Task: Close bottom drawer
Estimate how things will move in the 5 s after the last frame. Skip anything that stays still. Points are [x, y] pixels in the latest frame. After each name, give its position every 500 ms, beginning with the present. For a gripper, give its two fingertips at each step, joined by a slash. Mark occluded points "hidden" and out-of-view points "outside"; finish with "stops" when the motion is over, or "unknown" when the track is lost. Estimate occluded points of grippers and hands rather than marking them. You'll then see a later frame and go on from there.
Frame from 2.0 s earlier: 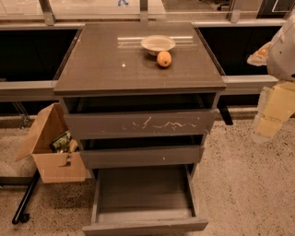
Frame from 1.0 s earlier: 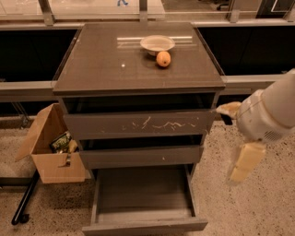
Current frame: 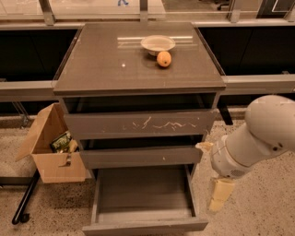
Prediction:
robot gripper with tan fingers: [196, 146]/[212, 211] [186, 164]/[200, 224] [178, 189]/[187, 232] [173, 211]/[178, 232] [174, 220]/[176, 226] [173, 221]/[175, 226] [170, 226]/[172, 231] [167, 234]/[168, 234] stops

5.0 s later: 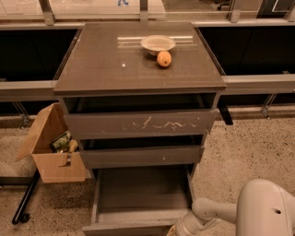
grey drawer: [144, 199] [144, 198] [144, 196] [144, 190] [144, 189] [144, 188] [144, 183] [144, 180] [144, 180] [144, 177] [143, 171]
robot gripper with tan fingers: [166, 234]/[168, 234] [165, 233]/[169, 234] [166, 225]/[171, 234] [166, 219]/[171, 234] [165, 220]/[168, 232] [165, 220]/[167, 225] [165, 214]/[167, 218] [164, 210]/[166, 213] [164, 210]/[166, 213] [165, 202]/[167, 220] [166, 190]/[173, 227]

